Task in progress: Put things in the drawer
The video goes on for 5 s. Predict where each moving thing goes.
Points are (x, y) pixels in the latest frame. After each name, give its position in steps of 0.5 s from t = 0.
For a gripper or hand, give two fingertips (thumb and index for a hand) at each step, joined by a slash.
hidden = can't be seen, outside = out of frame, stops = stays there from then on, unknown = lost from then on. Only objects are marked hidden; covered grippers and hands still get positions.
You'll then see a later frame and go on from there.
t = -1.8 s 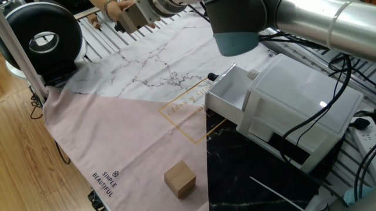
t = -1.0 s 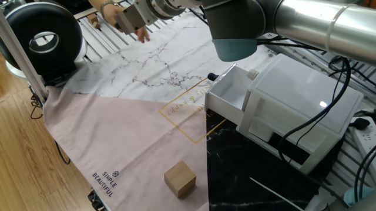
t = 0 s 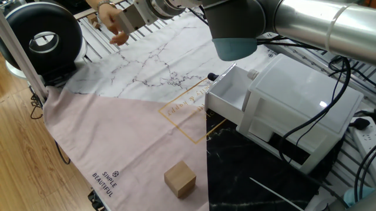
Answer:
human hand: (117, 34)/(111, 43) (109, 17)/(111, 26) (106, 15)/(114, 25) (111, 24)/(122, 34) (114, 27)/(127, 37) (111, 30)/(124, 40) (110, 31)/(123, 41) (110, 30)/(123, 40) (109, 31)/(121, 40) (108, 31)/(120, 40) (100, 24)/(113, 27)
gripper: (125, 9)/(127, 8) (129, 20)/(131, 19) (139, 46)/(149, 40) (140, 45)/(154, 34) (137, 41)/(153, 28) (143, 36)/(154, 28) (148, 32)/(150, 31) (151, 32)/(152, 31) (154, 39)/(156, 38) (155, 51)/(161, 47) (158, 61)/(170, 52)

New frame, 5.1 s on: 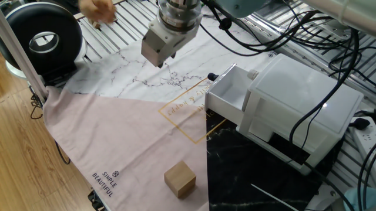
gripper: (159, 63)/(171, 55) (163, 78)/(175, 70) (165, 95)/(178, 87) (169, 109)/(182, 100) (168, 125)/(189, 111) (174, 127)/(189, 117) (182, 130)/(195, 121) (185, 139)/(202, 123) (178, 144)/(198, 128) (156, 159)/(178, 146) (157, 164)/(183, 145)

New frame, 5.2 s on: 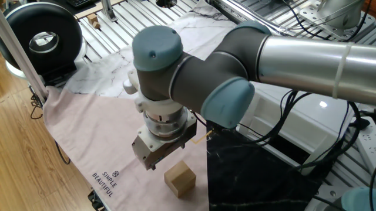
gripper: (156, 165)/(183, 146) (157, 163)/(178, 149) (156, 165)/(177, 151) (156, 168)/(176, 153) (157, 165)/(176, 149) (154, 173)/(180, 154) (163, 176)/(183, 161) (168, 181)/(188, 166) (174, 181)/(187, 171) (180, 177)/(182, 175) (177, 173)/(180, 172)

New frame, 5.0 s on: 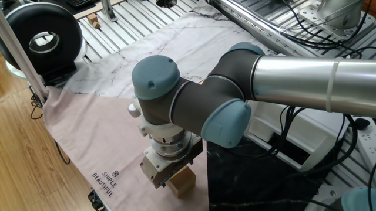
gripper: (178, 173)/(180, 172) (180, 171)/(182, 169) (169, 177)/(182, 166) (180, 173)/(182, 171) (181, 170)/(183, 169) (182, 174)/(184, 173) (174, 178)/(181, 173) (179, 173)/(182, 172) (187, 174)/(189, 173) (192, 184)/(194, 183) (202, 194)/(205, 192)

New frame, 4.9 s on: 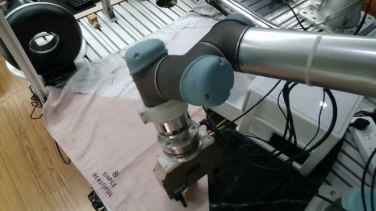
wooden cube: (183, 181) (182, 181) (182, 181) (180, 179) (172, 160) (164, 150) (163, 153) stops
gripper: (200, 193)/(202, 191) (215, 193)/(217, 191) (212, 185)/(214, 183) (200, 175)/(202, 173) (183, 154)/(185, 152) (165, 130)/(167, 128) (167, 122)/(169, 120) (160, 143)/(163, 139) (159, 156)/(165, 147) (165, 157)/(166, 155) (161, 158)/(163, 156)

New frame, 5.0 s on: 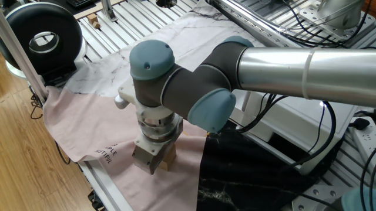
wooden cube: (162, 155) (162, 160) (162, 166) (163, 170) (163, 170) (163, 170) (163, 170) (163, 170) (163, 170) (163, 168) (163, 166)
human hand: outside outside outside outside outside outside outside outside (122, 46)/(135, 42) (129, 68)/(141, 67) (136, 90)/(148, 92)
gripper: (161, 158)/(162, 156) (163, 164)/(165, 162) (162, 173)/(164, 171) (164, 174)/(166, 172) (162, 167)/(164, 165) (164, 165)/(166, 163) (162, 163)/(164, 161) (162, 161)/(164, 160) (159, 161)/(161, 159) (162, 160)/(164, 158) (159, 156)/(161, 154)

